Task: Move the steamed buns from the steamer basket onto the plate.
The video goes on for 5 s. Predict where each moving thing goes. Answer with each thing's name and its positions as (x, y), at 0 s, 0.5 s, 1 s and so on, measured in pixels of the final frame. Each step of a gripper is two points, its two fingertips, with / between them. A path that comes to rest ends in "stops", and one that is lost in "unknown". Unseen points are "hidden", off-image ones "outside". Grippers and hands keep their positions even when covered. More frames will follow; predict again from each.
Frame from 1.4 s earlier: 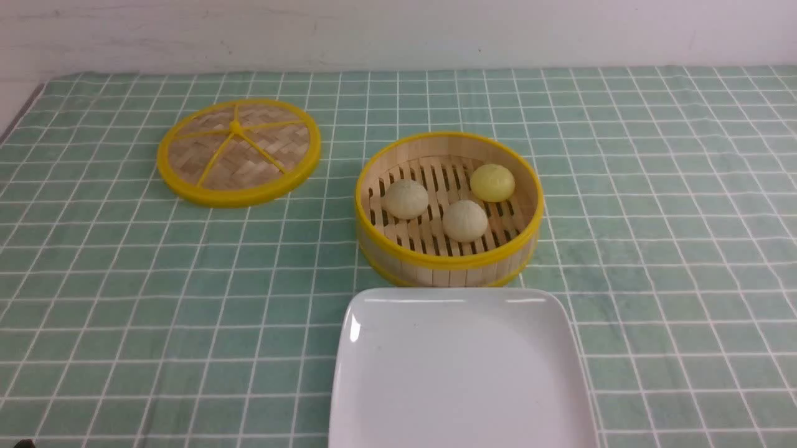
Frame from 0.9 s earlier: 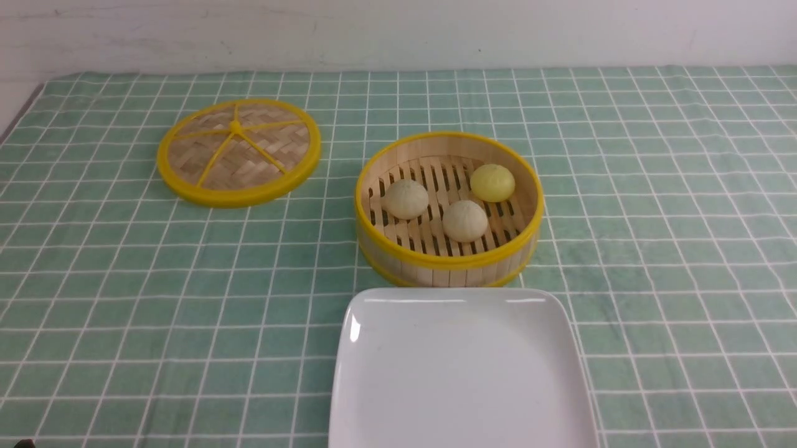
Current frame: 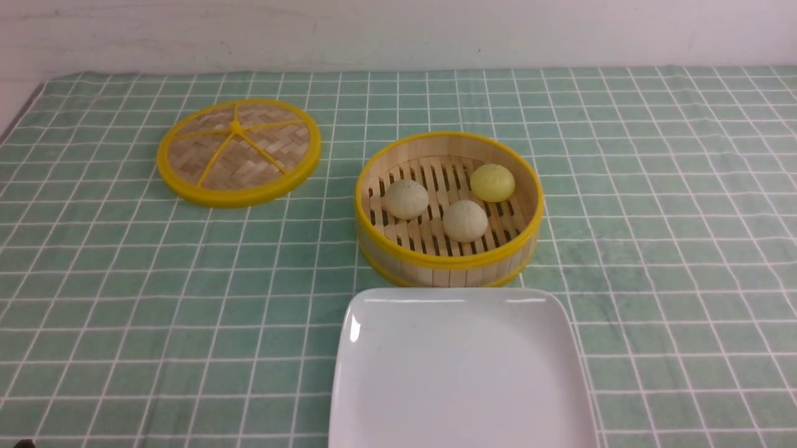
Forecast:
robot's left gripper: outside outside outside outside/(27, 445) outside/(18, 380) outside/(14, 376) outside/(33, 374) outside/(23, 363) outside/(44, 315) (34, 249)/(105, 243) (49, 239)/(116, 232)
robot's right gripper: outside outside outside outside outside outside outside outside (752, 178)/(784, 151) (630, 112)/(651, 88) (561, 130)/(572, 109)

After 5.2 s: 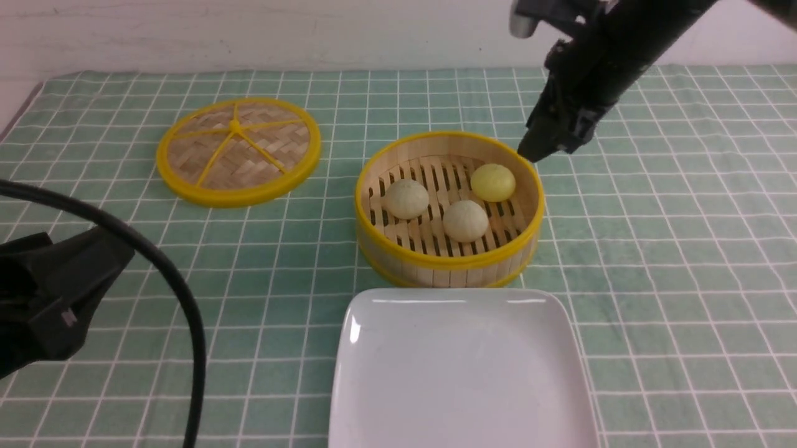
yellow steamed bun: (492, 183) (492, 183) (492, 183) (492, 181) (505, 209) (526, 256) (548, 303) (547, 329) (530, 339) (523, 359) (522, 360)
robot's left gripper: (54, 244)/(121, 237) (77, 265)/(143, 262) (83, 271)/(148, 269) (83, 271)/(148, 269) (78, 267)/(143, 264) (62, 252)/(129, 247) stops
robot's right gripper: (526, 155)/(534, 131) (490, 183)/(501, 150) (488, 181)/(500, 148) (491, 183)/(497, 165) (492, 76)/(493, 74) (561, 56)/(562, 54) (560, 246)/(562, 245) (537, 321)/(538, 319) (525, 331)/(526, 329) (515, 338)/(526, 316) (489, 180)/(508, 151)

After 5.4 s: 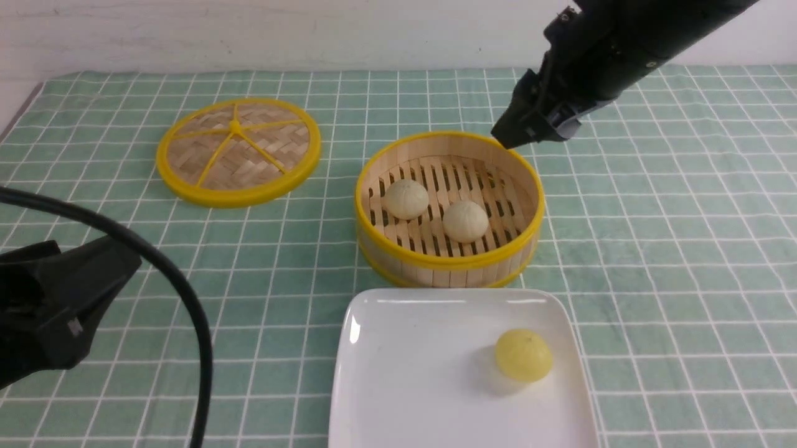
white steamed bun: (464, 220) (464, 220) (464, 220) (466, 221) (467, 219) (464, 157) (477, 54) (484, 124) (481, 329) (473, 337) (464, 346)
robot's right gripper: (500, 137)/(524, 108) (466, 154)/(491, 134) (451, 211)/(473, 194) (450, 222)/(471, 203) (458, 217)/(469, 206) (460, 194)/(462, 193) outside (532, 113)/(534, 111) (481, 317)/(482, 315) (464, 319)/(466, 317) (464, 338)/(465, 335)

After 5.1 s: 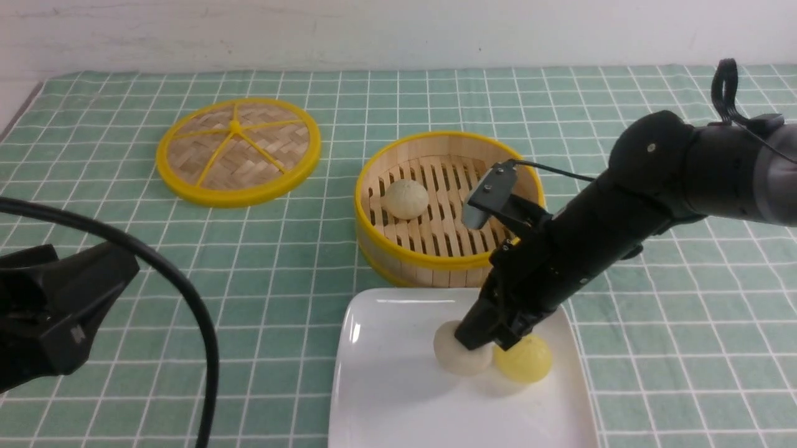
white steamed bun: (463, 347) (459, 355) (460, 359) stops
robot's left gripper: (59, 256)/(128, 254) (59, 256)/(128, 254) (61, 259)/(130, 256) (62, 259)/(130, 257) (66, 260)/(134, 256) (159, 161)/(213, 161) (268, 117)/(299, 124) (341, 112)/(377, 128) (349, 142)/(384, 155) (346, 155)/(380, 168) (397, 150)/(427, 172)
robot's right gripper: (462, 340)/(463, 337) (458, 341)/(459, 337) (463, 347)/(468, 333) (448, 307)/(460, 277) outside outside outside outside outside outside outside

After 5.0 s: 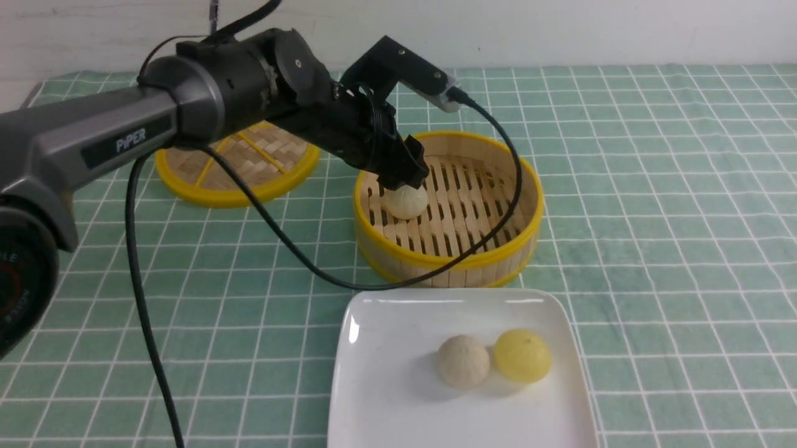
white steamed bun: (406, 199) (406, 199) (408, 199) (383, 221) (358, 244) (349, 279) (387, 338) (408, 336) (429, 322) (423, 320) (417, 318)
robot's left gripper: (395, 151)/(424, 173) (386, 172)/(413, 195) (390, 185)/(411, 201) (396, 104)/(398, 106) (339, 54)/(342, 56) (346, 293)/(348, 295) (384, 330)/(386, 332) (397, 339)/(401, 343) (381, 279)/(418, 302) (363, 225)/(392, 246) outside

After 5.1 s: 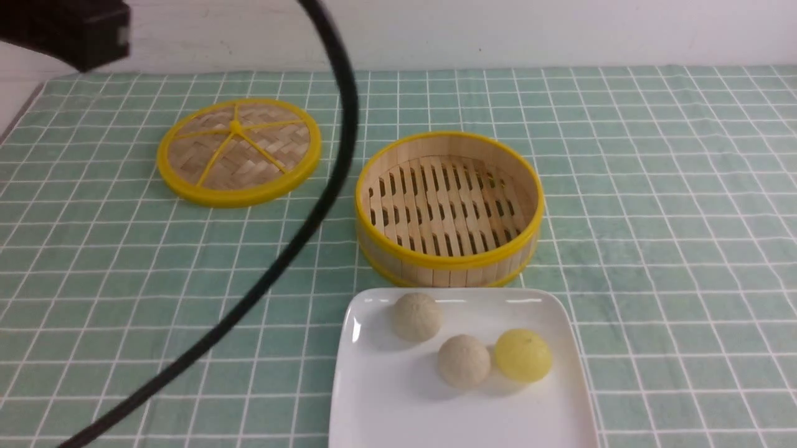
robot's left gripper: outside outside outside outside outside outside/(105, 1) outside outside outside outside outside

